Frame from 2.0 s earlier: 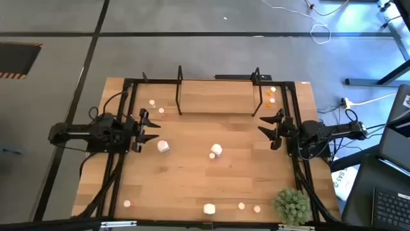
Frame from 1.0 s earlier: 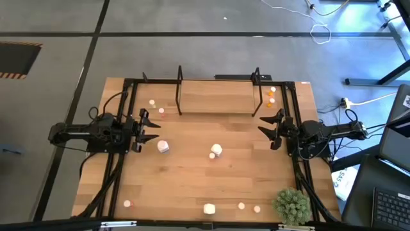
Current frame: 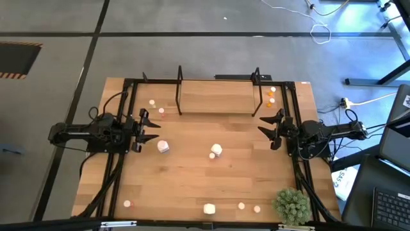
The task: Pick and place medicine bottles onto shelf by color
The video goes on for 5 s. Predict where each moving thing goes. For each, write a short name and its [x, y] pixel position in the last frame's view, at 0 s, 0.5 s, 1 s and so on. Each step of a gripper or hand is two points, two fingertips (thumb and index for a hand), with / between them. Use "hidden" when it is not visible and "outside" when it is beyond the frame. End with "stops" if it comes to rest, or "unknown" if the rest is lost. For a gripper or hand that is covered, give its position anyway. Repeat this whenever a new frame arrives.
robot's left gripper: [160, 128]/[158, 135] [160, 128]/[158, 136] [155, 120]/[153, 128] [167, 126]/[166, 133] [162, 132]/[165, 137] [158, 139]/[163, 144] [160, 139]/[164, 144] [166, 139]/[170, 144] [163, 139]/[168, 143] [161, 141]/[165, 146] [159, 139]/[165, 147]
robot's right gripper: [258, 127]/[260, 118] [259, 141]/[257, 131] stops

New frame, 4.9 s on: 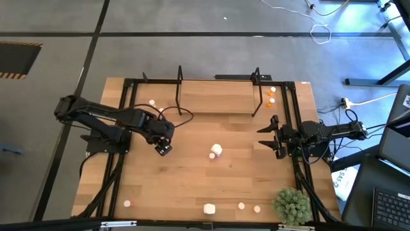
large white medicine bottle: hidden [163, 147] [163, 147] [163, 147] [163, 147] [163, 147] [174, 144] [185, 128] [193, 106] [201, 85] hidden
robot's left gripper: [159, 140]/[165, 147] [160, 140]/[167, 149] [160, 141]/[167, 150] [160, 141]/[166, 149] [161, 142]/[166, 149] [161, 144]/[165, 149] [170, 141]/[173, 146] [187, 120]/[190, 126] [199, 91]/[202, 98] [195, 81]/[198, 87] [194, 87]/[197, 92]

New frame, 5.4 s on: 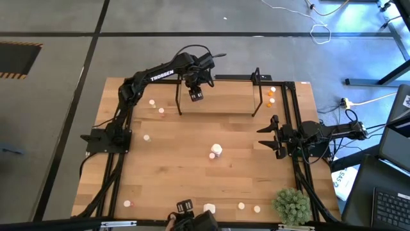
hand on the left: [174, 223]/[172, 216] [173, 222]/[172, 214] [172, 220]/[170, 210] [171, 220]/[171, 209] [170, 220]/[171, 208] [170, 220]/[171, 206] [170, 219]/[170, 205] [169, 216]/[169, 204] [170, 215]/[170, 201] outside outside
robot's left gripper: [195, 87]/[197, 93] [194, 85]/[196, 91] [193, 83]/[195, 89] [192, 83]/[194, 89] [193, 83]/[194, 88] [193, 83]/[194, 89] [192, 82]/[194, 88] [192, 81]/[194, 89] [192, 80]/[193, 90] [191, 75]/[193, 85] [194, 92]/[196, 103]
robot's right gripper: [258, 141]/[257, 132] [257, 131]/[258, 122] [258, 123]/[262, 114] stops

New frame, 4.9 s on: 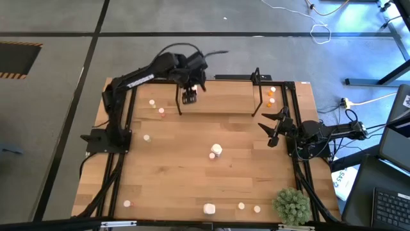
robot's left gripper: [193, 85]/[195, 96] [196, 118]/[196, 130] [188, 136]/[191, 149] [186, 140]/[189, 152] [180, 147]/[184, 159] [175, 147]/[180, 158] [173, 151]/[179, 162] [172, 155]/[177, 166] [169, 161]/[174, 173] [168, 166]/[172, 178] [168, 166]/[172, 178]
robot's right gripper: [258, 123]/[261, 114] [258, 123]/[261, 114] [258, 123]/[261, 114] [258, 129]/[259, 121] [259, 139]/[258, 130] [260, 156]/[256, 146] [263, 178]/[258, 168] [252, 196]/[249, 185] [244, 211]/[241, 200] [242, 212]/[239, 201] [241, 209]/[238, 199]

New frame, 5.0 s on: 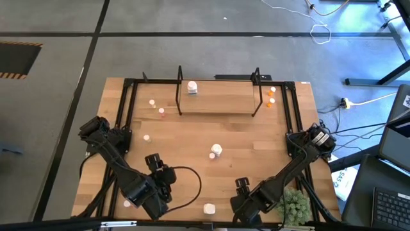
robot's left gripper: [168, 166]/[172, 178] [168, 166]/[172, 178] [168, 166]/[171, 178] [168, 166]/[171, 178] [168, 166]/[172, 178] [168, 166]/[171, 179] [168, 166]/[171, 179] [168, 166]/[171, 179] [168, 165]/[172, 178] [163, 148]/[169, 159] [163, 128]/[171, 139]
robot's right gripper: [241, 209]/[238, 199] [241, 210]/[238, 200] [241, 211]/[239, 200] [242, 211]/[239, 200] [242, 210]/[239, 201] [241, 208]/[240, 202] [237, 204]/[236, 198] [225, 180]/[225, 173] [212, 144]/[212, 138] [205, 107]/[206, 102] [207, 87]/[209, 84]

